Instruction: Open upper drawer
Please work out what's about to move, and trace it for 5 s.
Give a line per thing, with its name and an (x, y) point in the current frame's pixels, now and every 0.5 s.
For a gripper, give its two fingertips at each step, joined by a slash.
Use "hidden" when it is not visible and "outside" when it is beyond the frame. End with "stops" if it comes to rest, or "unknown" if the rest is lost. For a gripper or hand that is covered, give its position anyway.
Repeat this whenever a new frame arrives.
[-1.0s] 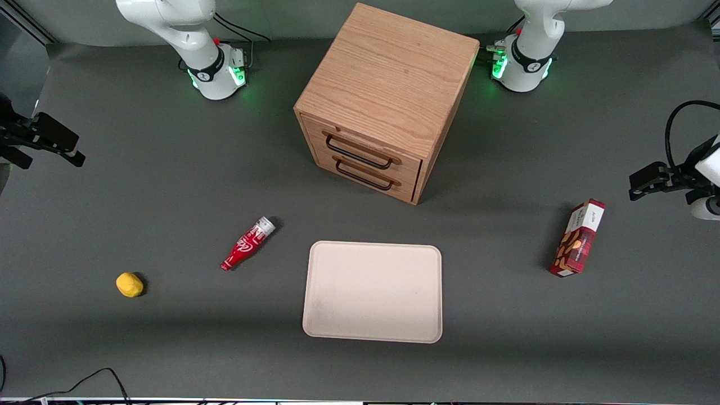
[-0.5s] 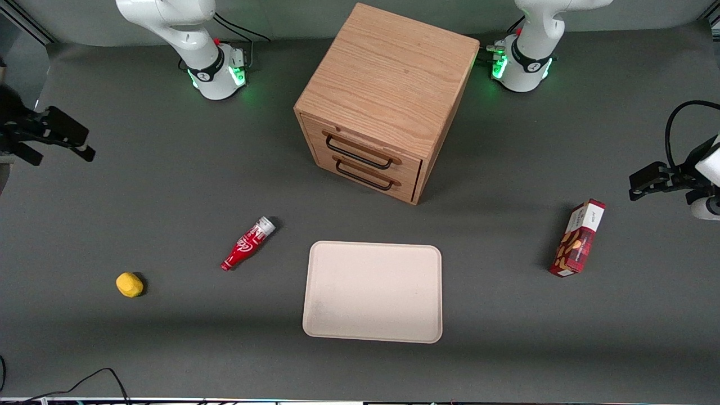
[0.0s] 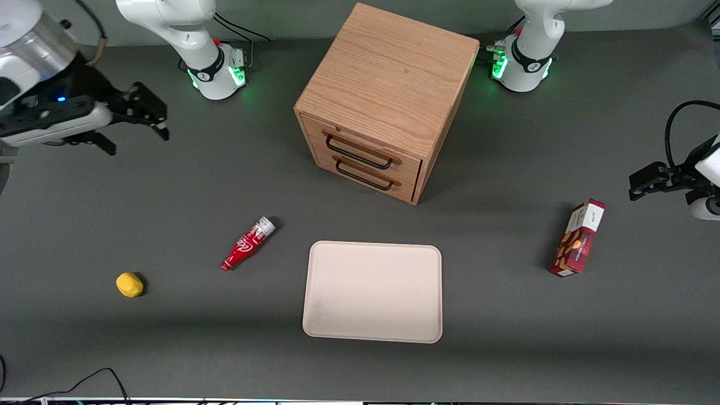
wooden upper drawer with black handle: (380, 113) (380, 113) (380, 113) (380, 113) (380, 113) (380, 113) (380, 113) (380, 113) (375, 124) (368, 139) (363, 147)
gripper: (117, 151)/(166, 138) (206, 138)/(250, 115) (256, 162)/(293, 136) (292, 174)/(325, 147) (322, 185)/(351, 158) (331, 178)/(357, 152) (335, 178)/(360, 153) (334, 181)/(359, 156) (322, 192)/(348, 167) (308, 209)/(333, 183) (312, 225)/(338, 198)

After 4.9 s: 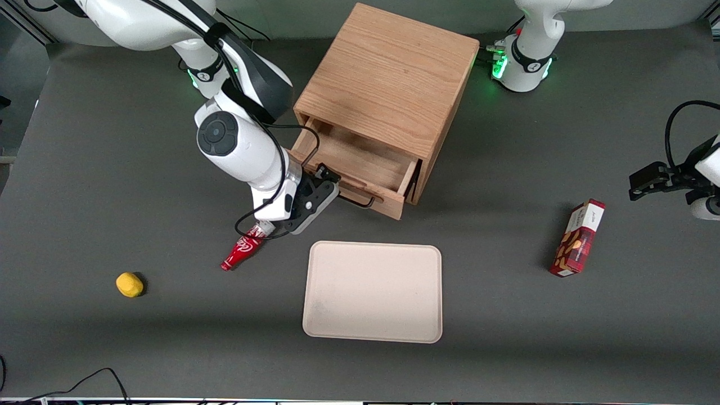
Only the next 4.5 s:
wooden upper drawer with black handle: (364, 145) (359, 155) (351, 169) (342, 181) (337, 186) stops
gripper: (311, 220)/(337, 193) (316, 235)/(341, 209) (303, 253)/(329, 226) (292, 265)/(318, 237) (279, 274)/(306, 246) (283, 270)/(311, 244) (292, 254)/(322, 232) (260, 246)/(293, 224) (130, 219)/(177, 204) (20, 164)/(72, 164)

